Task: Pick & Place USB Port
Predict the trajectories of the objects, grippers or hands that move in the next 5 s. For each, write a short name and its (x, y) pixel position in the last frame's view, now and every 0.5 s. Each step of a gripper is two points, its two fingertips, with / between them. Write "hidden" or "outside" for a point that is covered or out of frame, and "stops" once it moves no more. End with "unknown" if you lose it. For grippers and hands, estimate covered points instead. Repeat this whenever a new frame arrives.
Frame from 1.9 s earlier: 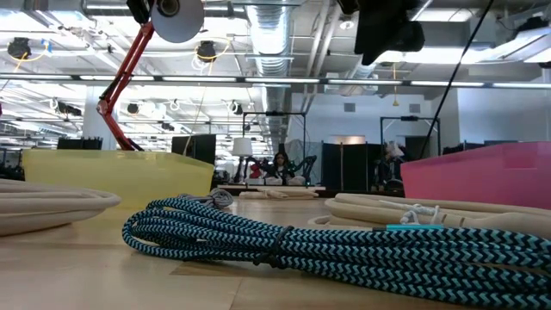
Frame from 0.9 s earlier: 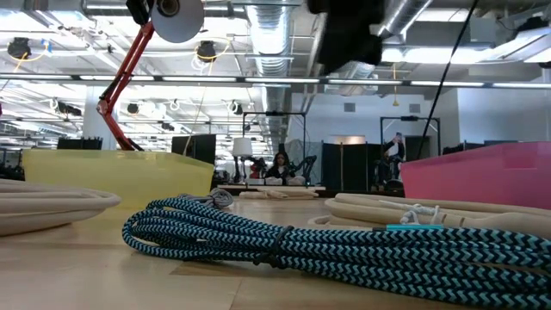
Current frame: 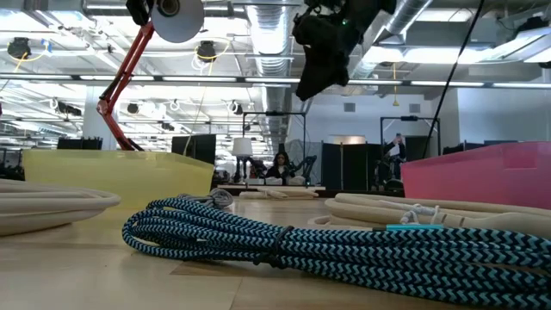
white coiled cable: (279, 195) (279, 195) (279, 195) (279, 195) (279, 195) (283, 194) (291, 179) (288, 122) (280, 80) (267, 50) (261, 36)
robot's left gripper: outside outside outside outside outside outside outside outside outside (214, 14)/outside outside
robot's right gripper: (296, 94)/(299, 97) (294, 99)/(295, 101) (299, 154)/(300, 155) (296, 177)/(295, 173) (292, 192)/(291, 188) (297, 193)/(296, 193) (295, 178)/(295, 178) (290, 100)/(290, 100) (285, 39)/(285, 39) (276, 13)/(276, 13) outside

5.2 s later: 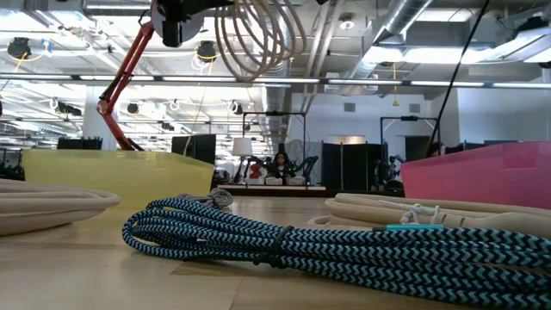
white coiled cable: (260, 34) (265, 33) (262, 25) (258, 17) (232, 38) (171, 102) (153, 124) (137, 141) (133, 141) (132, 142) (137, 145)
robot's left gripper: (234, 3)/outside (237, 3)/outside outside outside outside (163, 62)/(165, 58) (138, 94)/(139, 91) (133, 102)/(135, 98) (133, 101)/(135, 97) (134, 100)/(136, 94) (138, 118)/(147, 106)
robot's right gripper: outside outside outside outside outside outside (344, 5)/(346, 11) stops

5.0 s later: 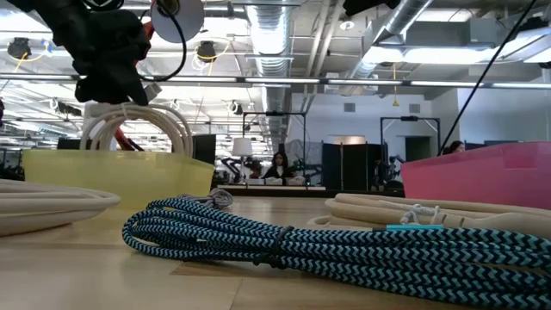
robot's left gripper: (138, 118)/(147, 106) (141, 105)/(147, 92) (147, 80)/(154, 64) (176, 3)/outside outside outside outside outside outside outside (236, 86)/(236, 86)
robot's right gripper: (345, 6)/(347, 11) (346, 13)/(348, 18) (346, 15)/(349, 20) (346, 15)/(349, 20) (341, 9)/(344, 14) outside outside (362, 8)/(364, 14) (374, 23)/(376, 26) stops

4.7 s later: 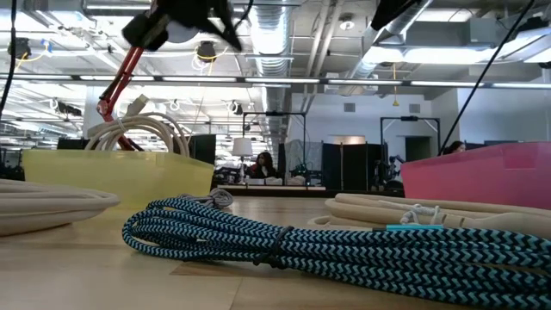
gray bundled cable: (205, 201) (205, 201) (205, 201) (205, 201) (205, 201) (205, 201) (214, 202) (221, 202) stops
yellow plastic bin: (118, 183) (118, 183) (118, 183) (118, 183) (118, 183) (117, 183) (115, 175) (108, 177) (107, 181) (112, 181) (116, 181)
robot's left gripper: (243, 53)/(243, 53) (232, 109)/(232, 109) (215, 137)/(215, 137) (202, 152)/(215, 148) (205, 171)/(222, 164) (207, 174)/(221, 169) (221, 210)/(235, 205) (229, 195)/(233, 194) (235, 188)/(235, 188) (265, 171)/(266, 171) (289, 98)/(290, 97)
robot's right gripper: (373, 25)/(375, 26) (373, 30)/(375, 31) (372, 34)/(375, 35) (372, 34)/(375, 35) (373, 35)/(376, 36) (373, 38)/(376, 39) (373, 38)/(375, 38) (373, 38)/(375, 38) (373, 38)/(375, 38) (372, 37)/(373, 38) (370, 36)/(371, 37)

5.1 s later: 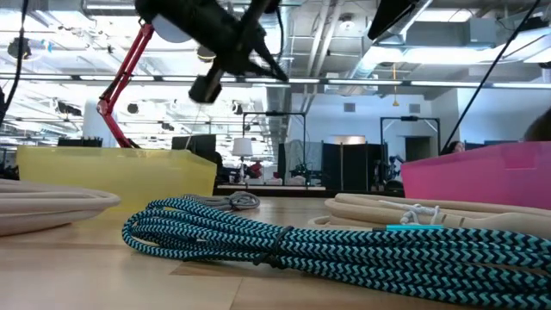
gray bundled cable: (221, 202) (221, 202) (221, 202) (221, 202) (221, 202) (221, 202) (221, 202) (221, 202) (222, 202) (223, 201) (236, 159)
robot's left gripper: (287, 83)/(288, 82) (278, 49)/(278, 49) (280, 49)/(280, 49) (268, 106)/(268, 106) (247, 128)/(247, 128) (248, 140)/(249, 140) (228, 167)/(243, 167) (233, 186)/(256, 185) (240, 196)/(260, 195) (240, 206)/(249, 205) (246, 179)/(248, 179)

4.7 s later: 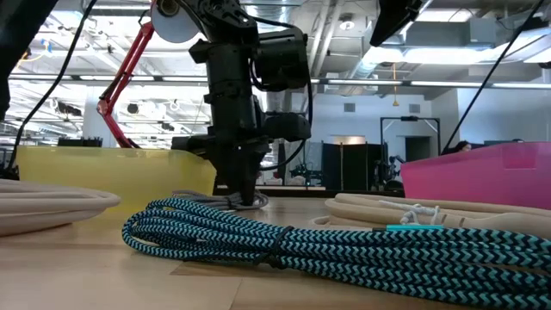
gray bundled cable: (223, 201) (245, 131) (266, 61) (282, 16) (289, 8) (291, 5) (292, 4) (293, 5) (336, 14) (390, 26) (473, 59)
robot's left gripper: (245, 205)/(247, 205) (255, 134)/(257, 133) (261, 46)/(263, 45) outside outside outside outside outside outside (287, 4)/outside outside
robot's right gripper: (371, 43)/(373, 44) (371, 43)/(373, 44) (375, 29)/(376, 31) outside outside/(338, 13) outside/(306, 8) outside/(295, 12) (283, 3)/(283, 7) (296, 8)/(296, 8) (383, 36)/(383, 36) (470, 72)/(470, 72)

